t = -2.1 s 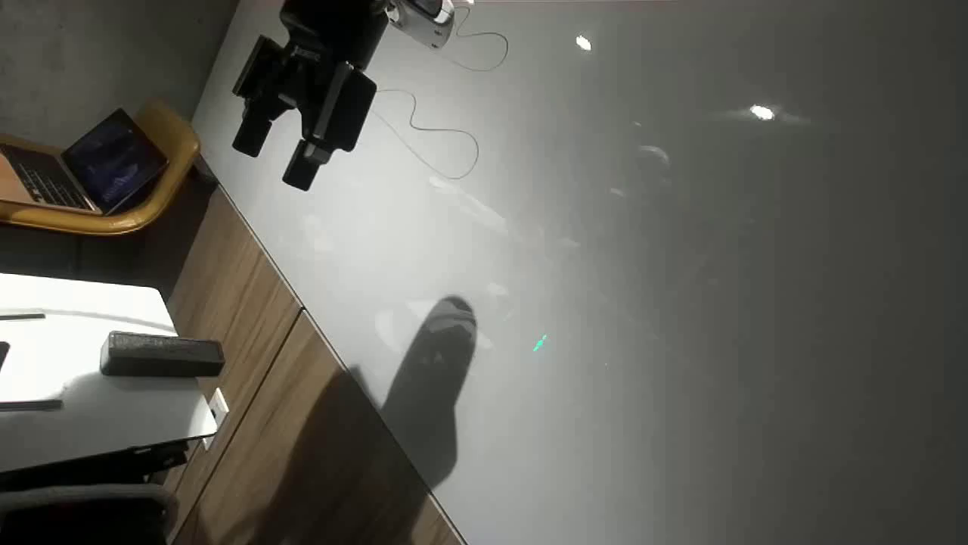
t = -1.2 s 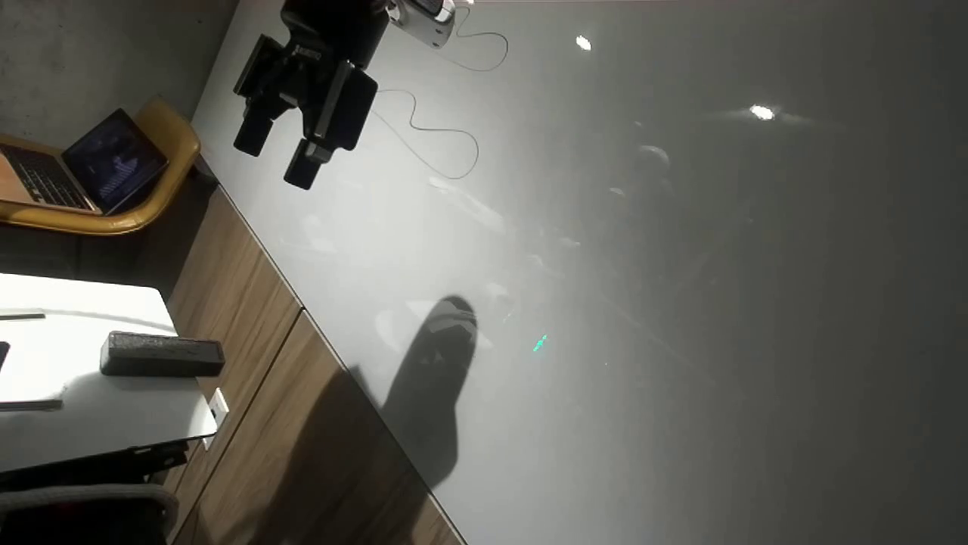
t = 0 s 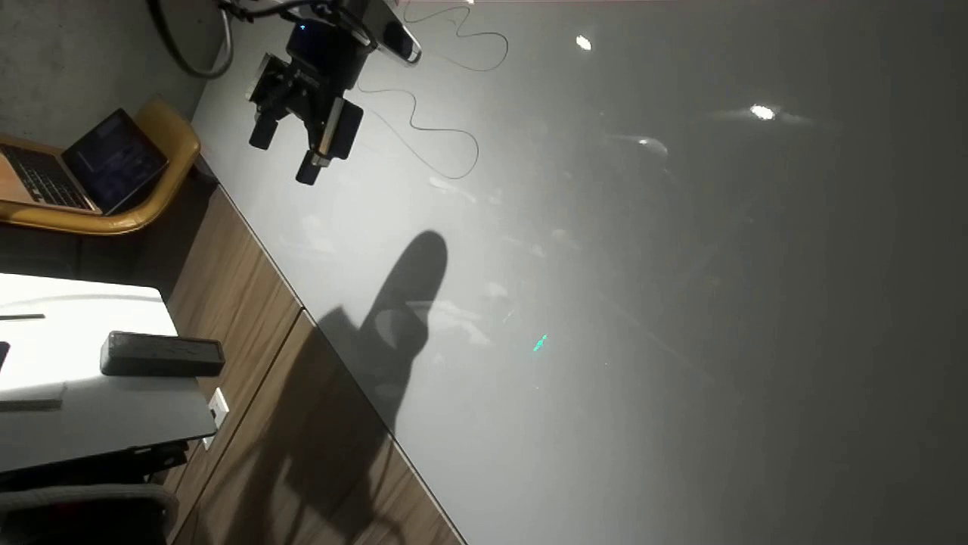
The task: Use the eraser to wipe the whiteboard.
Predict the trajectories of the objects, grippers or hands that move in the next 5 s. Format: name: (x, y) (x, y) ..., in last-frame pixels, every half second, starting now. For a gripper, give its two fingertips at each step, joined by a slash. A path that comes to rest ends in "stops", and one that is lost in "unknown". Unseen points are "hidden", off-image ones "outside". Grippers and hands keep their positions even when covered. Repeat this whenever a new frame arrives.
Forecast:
gripper: (304, 182)/(260, 151) (319, 184)/(279, 163) (250, 247)/(217, 219) (250, 264)/(219, 233) (246, 269)/(222, 240) (207, 307)/(193, 276) (175, 352)/(155, 308) (168, 361)/(140, 325) (173, 356)/(147, 322) (174, 376)/(156, 336) (180, 355)/(159, 318)

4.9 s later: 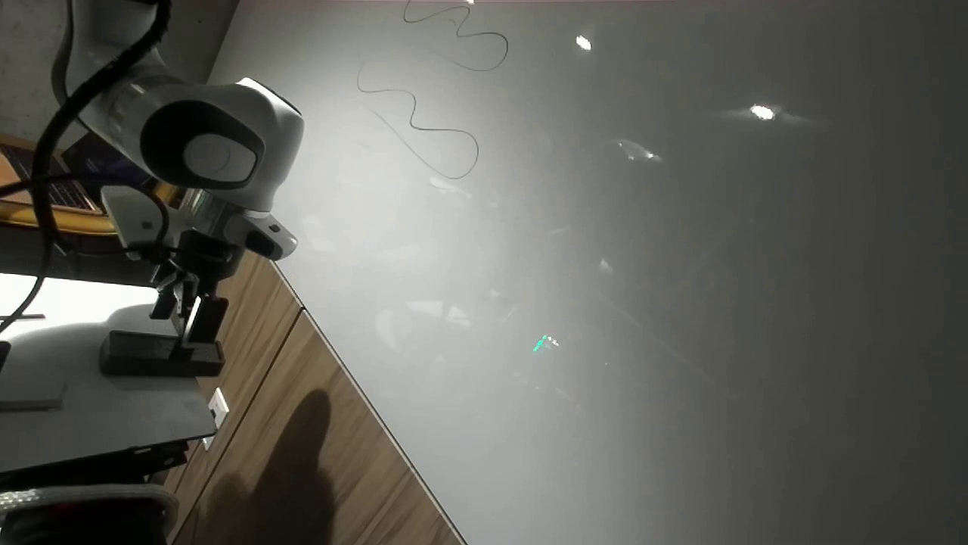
black whiteboard eraser: (162, 356) (162, 356) (162, 355) (164, 349) (172, 325) (256, 222) (308, 160) (358, 101) (408, 42) (400, 34) (386, 21)
gripper: (179, 359)/(159, 321) (171, 357)/(149, 319) (160, 366)/(140, 328) (153, 363)/(141, 340) (165, 336)/(149, 316) (257, 227)/(235, 216) (339, 145)/(318, 140) (385, 84)/(365, 82) (414, 53)/(394, 54) (406, 45)/(388, 49) (393, 34)/(375, 38)

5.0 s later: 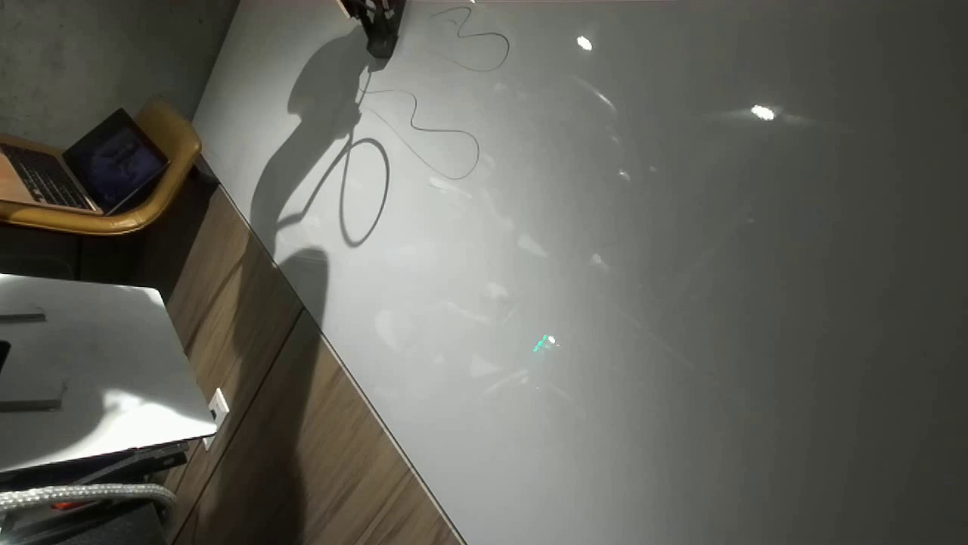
black whiteboard eraser: (386, 21) (394, 37) (433, 73) (483, 104) (496, 96) (511, 37) (495, 28) (445, 35) (413, 23) (390, 11) (358, 50)
gripper: (393, 34)/(375, 38) (402, 51)/(383, 55) (441, 88)/(421, 93) (499, 129)/(477, 132) (499, 129)/(477, 131) (529, 43)/(504, 50) (507, 49)/(483, 54) (455, 53)/(433, 57) (418, 35)/(397, 38) (401, 25)/(381, 28) (362, 79)/(343, 77)

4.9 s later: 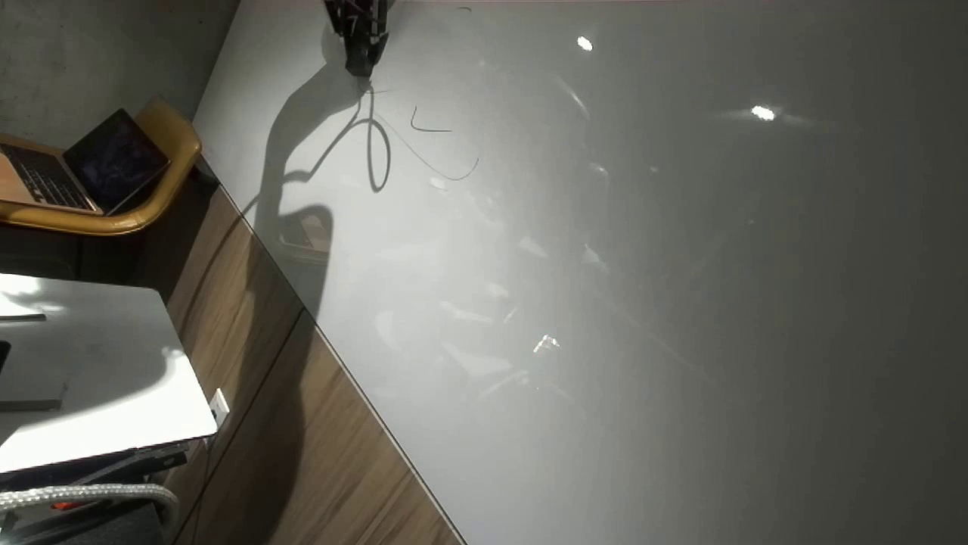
black whiteboard eraser: (361, 41) (348, 75) (357, 90) (387, 107) (419, 132) (426, 143) (499, 169) (490, 187) (414, 171) (467, 173) (472, 179)
gripper: (373, 60)/(353, 60) (354, 100)/(335, 98) (367, 108)/(347, 107) (397, 125)/(378, 125) (434, 152)/(414, 152) (438, 161)/(419, 162) (507, 192)/(485, 192) (528, 221)/(503, 214) (424, 193)/(404, 183) (478, 198)/(454, 189) (480, 207)/(456, 198)

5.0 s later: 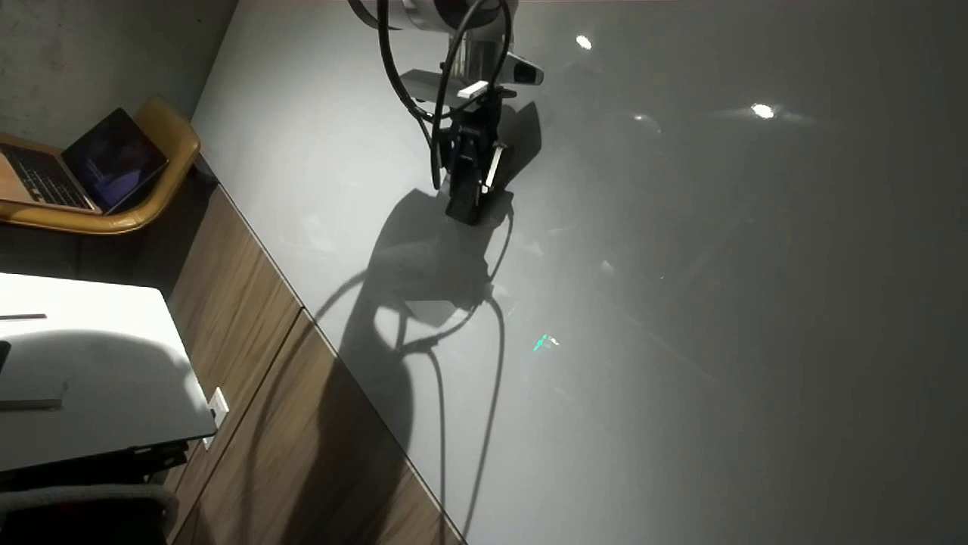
black whiteboard eraser: (472, 179) (458, 170) (405, 136) (357, 119) (347, 119) (353, 125) (399, 151) (471, 168) (486, 177) (451, 187) (430, 182)
gripper: (480, 207)/(456, 198) (466, 201)/(443, 193) (410, 159)/(388, 153) (358, 139)/(338, 133) (341, 137)/(322, 132) (361, 147)/(341, 144) (407, 174)/(386, 171) (488, 196)/(464, 194) (500, 202)/(477, 199) (463, 212)/(442, 208) (442, 206)/(422, 202)

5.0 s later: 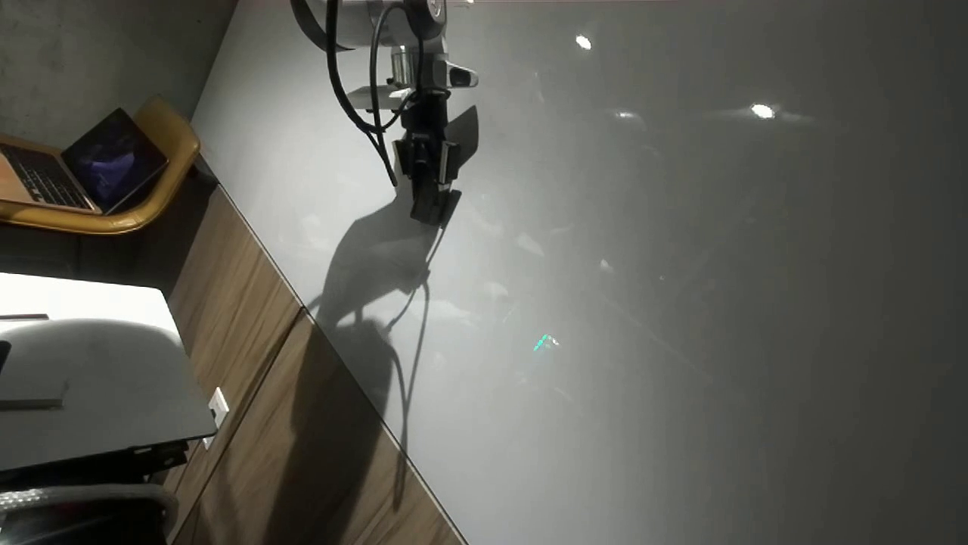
black whiteboard eraser: (430, 182) (383, 158) (346, 141) (307, 151) (272, 176) (241, 206) (203, 272) (181, 305) (169, 319) (158, 326) (145, 329)
gripper: (442, 206)/(422, 202) (390, 180)/(371, 176) (355, 158)/(337, 155) (319, 168)/(301, 164) (281, 197)/(262, 191) (250, 217)/(230, 209) (200, 294)/(180, 280) (182, 327)/(164, 310) (165, 346)/(148, 327) (156, 348)/(142, 327) (142, 351)/(127, 329)

